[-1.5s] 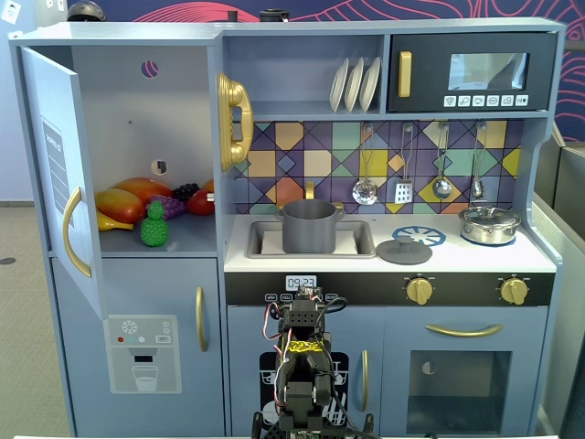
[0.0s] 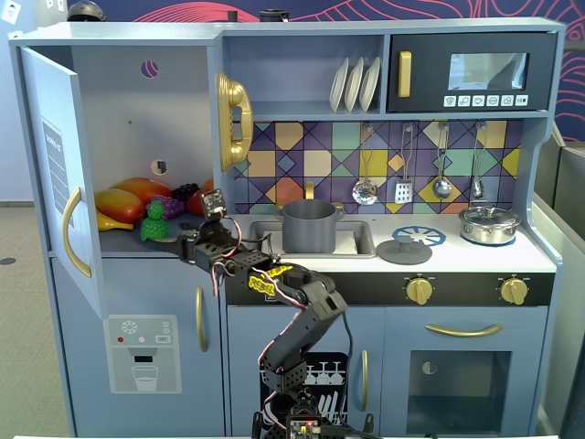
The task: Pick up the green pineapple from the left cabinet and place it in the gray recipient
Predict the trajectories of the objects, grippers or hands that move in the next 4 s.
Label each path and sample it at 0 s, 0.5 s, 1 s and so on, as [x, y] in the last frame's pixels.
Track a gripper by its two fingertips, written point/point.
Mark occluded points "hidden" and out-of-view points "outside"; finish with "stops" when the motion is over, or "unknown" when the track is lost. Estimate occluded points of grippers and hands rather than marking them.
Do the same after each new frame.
green toy pineapple: [154, 226] [155, 226] [154, 222] [179, 205] [246, 175] [296, 167] [310, 181] hidden [306, 222]
black robot gripper: [146, 241]/[180, 224] [138, 234]/[177, 223] [134, 229]/[169, 222] [163, 208]/[192, 205] [232, 178]/[260, 175] [281, 167]/[311, 165] [293, 181]/[327, 180] [293, 219]/[323, 219] [296, 271]/[314, 271]

